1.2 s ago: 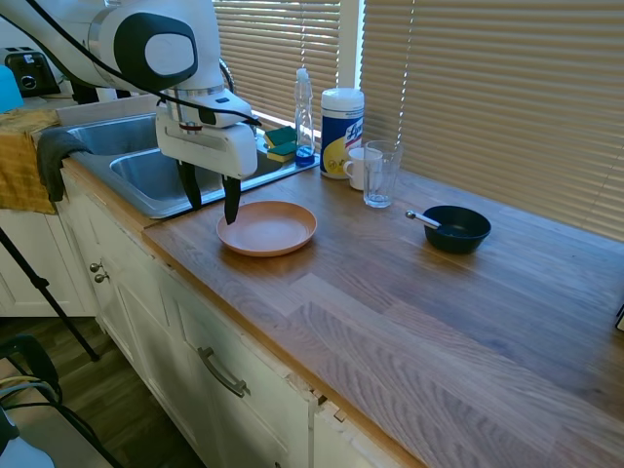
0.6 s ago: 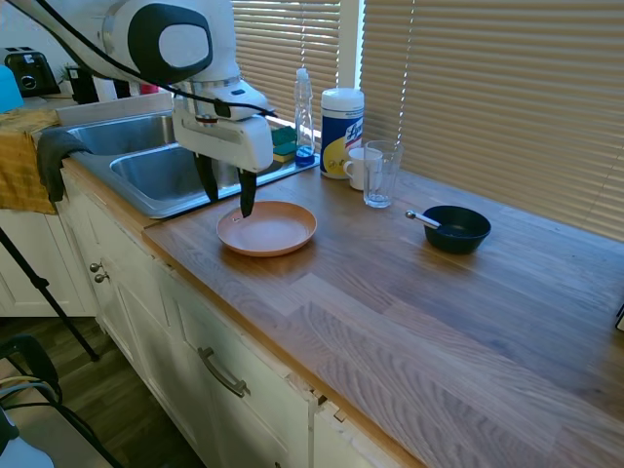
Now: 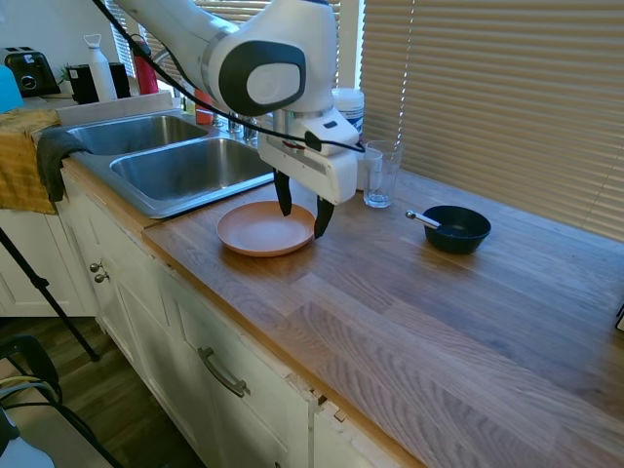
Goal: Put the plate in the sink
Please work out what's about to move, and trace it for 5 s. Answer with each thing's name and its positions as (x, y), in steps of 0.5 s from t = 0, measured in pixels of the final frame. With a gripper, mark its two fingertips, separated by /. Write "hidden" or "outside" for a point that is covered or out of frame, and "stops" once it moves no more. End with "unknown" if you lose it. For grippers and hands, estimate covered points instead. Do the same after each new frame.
orange plate: (267, 228) (266, 228) (265, 228) (263, 227) (261, 226) (254, 218) (225, 185) (198, 153) (183, 157) (184, 180) (189, 198)
gripper: (319, 233)/(289, 212) (312, 253)/(283, 228) (303, 251)/(277, 229) (301, 249)/(287, 236) (296, 243)/(293, 241) (293, 240)/(293, 239) (276, 202)/(276, 202) (232, 155)/(232, 155) (211, 150)/(211, 150) (203, 176)/(203, 176) (208, 187)/(208, 187)

